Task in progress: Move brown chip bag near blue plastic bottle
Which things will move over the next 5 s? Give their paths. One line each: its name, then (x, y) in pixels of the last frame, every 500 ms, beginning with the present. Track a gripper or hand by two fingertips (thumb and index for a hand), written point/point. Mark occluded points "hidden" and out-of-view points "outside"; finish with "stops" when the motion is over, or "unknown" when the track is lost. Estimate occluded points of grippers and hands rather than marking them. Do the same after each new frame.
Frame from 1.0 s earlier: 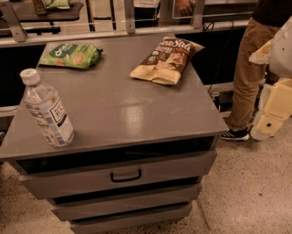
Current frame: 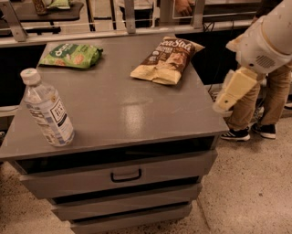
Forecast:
brown chip bag: (166, 61) (166, 61) (166, 61) (165, 61) (165, 60) (163, 58) (165, 55) (159, 56) (142, 61) (123, 76) (111, 86)
robot gripper: (227, 46)/(217, 109) (213, 40)/(195, 90) (194, 42)/(175, 78) (183, 44)/(166, 74) (172, 46)/(156, 70) (164, 54)/(155, 67) (161, 58)/(158, 62) (155, 57)/(153, 61) (141, 61)/(140, 66) (127, 73)/(126, 78) (117, 81)/(117, 87)
human hand on the left: (192, 7)/(189, 15) (194, 7)/(191, 14) (193, 8)/(189, 13) (192, 8)/(188, 13) (192, 7)/(188, 13) (194, 8)/(191, 14) (194, 5)/(192, 12) (194, 7)/(191, 13) (194, 3)/(190, 8) stops

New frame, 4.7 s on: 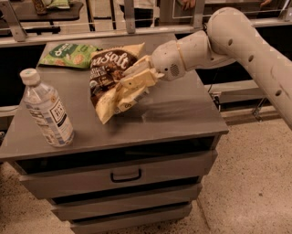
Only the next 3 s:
brown chip bag: (117, 81) (109, 89) (100, 96) (99, 98) (98, 101) (98, 104) (99, 105)
robot gripper: (122, 77)/(121, 82) (115, 84)/(115, 90) (109, 91)/(108, 98) (108, 92)/(108, 100) (108, 85)/(114, 109) (119, 73)/(129, 115) (148, 56)/(157, 105)
human hand on the right: (264, 2)/(261, 6) (271, 3)/(269, 7) (278, 4)/(278, 9) outside outside outside outside

